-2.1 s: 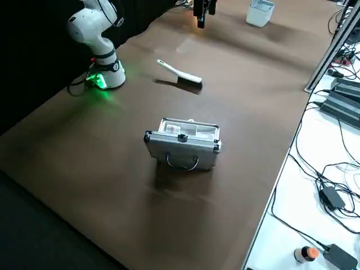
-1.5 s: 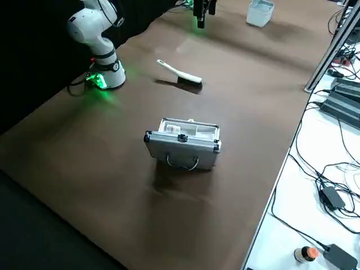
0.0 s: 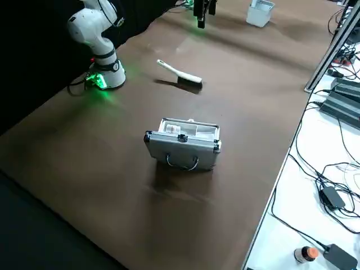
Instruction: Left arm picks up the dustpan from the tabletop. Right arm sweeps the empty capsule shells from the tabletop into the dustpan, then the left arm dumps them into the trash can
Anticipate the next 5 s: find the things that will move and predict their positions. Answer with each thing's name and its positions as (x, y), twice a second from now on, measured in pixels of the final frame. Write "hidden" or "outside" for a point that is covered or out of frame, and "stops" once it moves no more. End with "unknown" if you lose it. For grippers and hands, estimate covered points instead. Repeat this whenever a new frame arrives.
pale green dustpan: hidden (300, 0) (298, 3) (296, 7) (294, 12) (293, 15) stops

